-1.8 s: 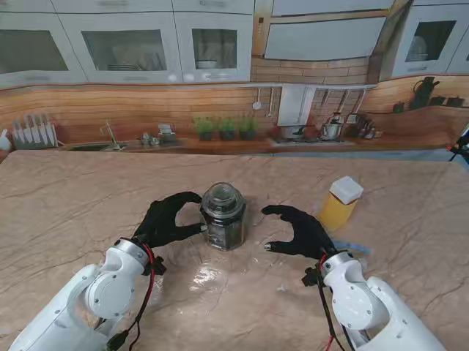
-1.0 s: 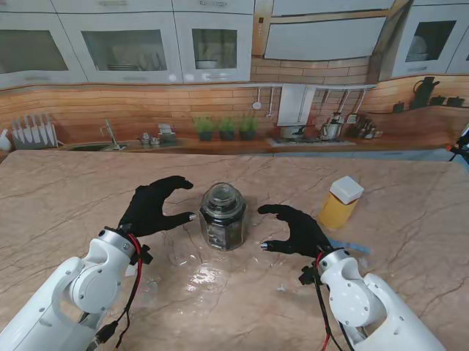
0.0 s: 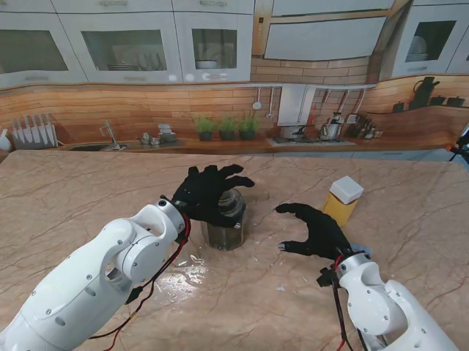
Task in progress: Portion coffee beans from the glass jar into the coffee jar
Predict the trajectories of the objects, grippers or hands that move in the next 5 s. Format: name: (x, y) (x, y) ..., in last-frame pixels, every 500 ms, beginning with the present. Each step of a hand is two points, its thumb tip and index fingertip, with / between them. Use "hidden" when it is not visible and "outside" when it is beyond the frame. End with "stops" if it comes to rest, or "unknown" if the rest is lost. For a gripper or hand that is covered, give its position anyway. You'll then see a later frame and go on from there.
glass jar of coffee beans: (224, 222) (224, 222) (224, 224) (222, 227) (222, 232) (222, 235) stops
clear glass lid: (223, 200) (224, 202) (224, 204) (223, 208) (222, 214) stops
left hand: (239, 226)/(254, 184) (236, 225)/(250, 194) (233, 227)/(247, 201) (228, 233)/(246, 206) (225, 240)/(245, 213) (225, 245)/(246, 217) (227, 246)/(247, 218) (230, 247)/(249, 218) (229, 245)/(248, 215) (228, 232)/(245, 208) (226, 227)/(243, 207)

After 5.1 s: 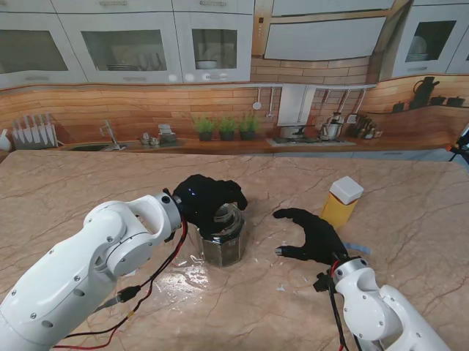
clear glass lid: (221, 217) (220, 216) (218, 214) (217, 212) (210, 201) (184, 188) (169, 186) (169, 201) (168, 208) stops
left hand: (225, 227)/(243, 208) (222, 228)/(237, 211) (221, 226)/(236, 211) (221, 224)/(236, 209) (215, 212)/(228, 197) (194, 200)/(204, 184) (179, 197)/(186, 182) (177, 211)/(182, 197) (174, 219)/(180, 205) (173, 220)/(179, 206) (172, 219)/(177, 200)

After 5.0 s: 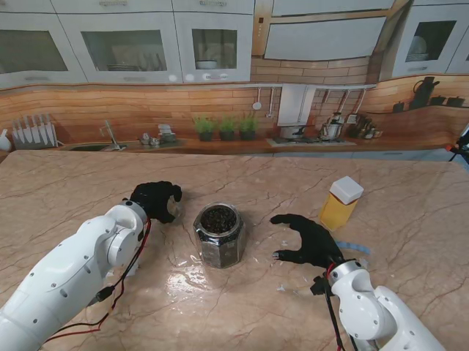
left hand: (172, 219)/(177, 200) (177, 209)/(182, 185) (183, 202)/(187, 174) (192, 204)/(197, 174) (196, 207)/(202, 177) (197, 210)/(203, 179) (197, 212)/(203, 182) (197, 214)/(203, 184) stops
right hand: (274, 255)/(271, 220) (280, 248)/(275, 212) (289, 235)/(282, 198) (312, 211)/(301, 174) (330, 194)/(319, 160) (331, 193)/(323, 162) (332, 192)/(326, 163) (332, 190)/(327, 164) (329, 191)/(324, 168) (327, 198)/(323, 179) (324, 201)/(323, 187)

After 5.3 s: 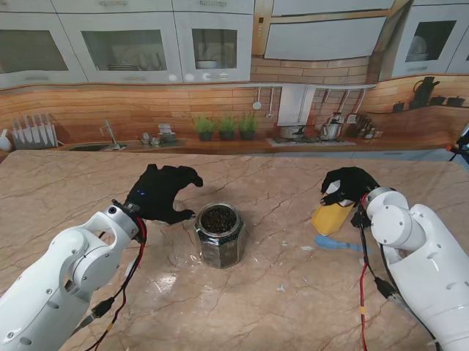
yellow coffee jar: (333, 213) (318, 197) (283, 189) (258, 197) (241, 206) (238, 207) (239, 208) (245, 209) (251, 217) (250, 222) (243, 221)
white square cap: (341, 192) (329, 175) (296, 164) (273, 170) (257, 177) (252, 176) (250, 176) (252, 178) (258, 187) (256, 194) (249, 195)
left hand: (194, 215)/(200, 185) (197, 218)/(202, 186) (203, 214)/(205, 174) (219, 212)/(215, 172) (233, 212)/(226, 169) (240, 218)/(229, 172) (247, 221)/(234, 176) (256, 221)/(240, 181) (261, 230)/(248, 188) (259, 237)/(249, 193) (252, 237)/(242, 192)
right hand: (322, 202)/(323, 191) (309, 188)/(309, 176) (279, 181)/(276, 167) (256, 190)/(251, 175) (239, 201)/(232, 184) (235, 201)/(229, 184) (234, 201)/(227, 185) (237, 204)/(228, 187) (240, 203)/(216, 173) (249, 203)/(221, 161) (256, 208)/(236, 169)

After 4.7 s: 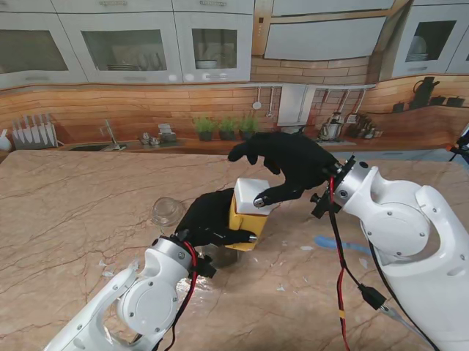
right hand: (256, 203)/(230, 159) (256, 212)/(240, 176) (260, 215)/(240, 182) (269, 217)/(229, 181) (260, 205)/(241, 165) (249, 205)/(242, 173) (253, 209)/(241, 181) (262, 209)/(230, 183) (263, 216)/(226, 179) (247, 205)/(243, 173) (258, 212)/(237, 182)

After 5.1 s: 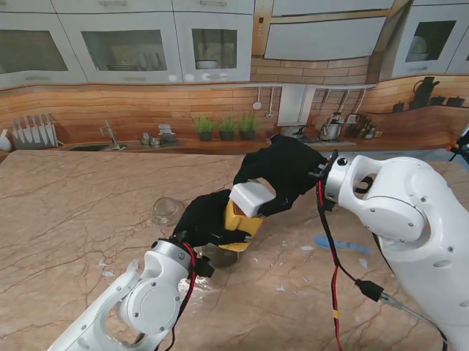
right hand: (260, 213)/(236, 184) (268, 219)/(222, 189) (244, 200)/(244, 172) (249, 211)/(238, 180) (257, 212)/(226, 187) (244, 208)/(234, 179) (235, 207)/(239, 175) (245, 217)/(234, 184) (246, 216)/(230, 184) (245, 211)/(227, 172) (250, 214)/(241, 178)

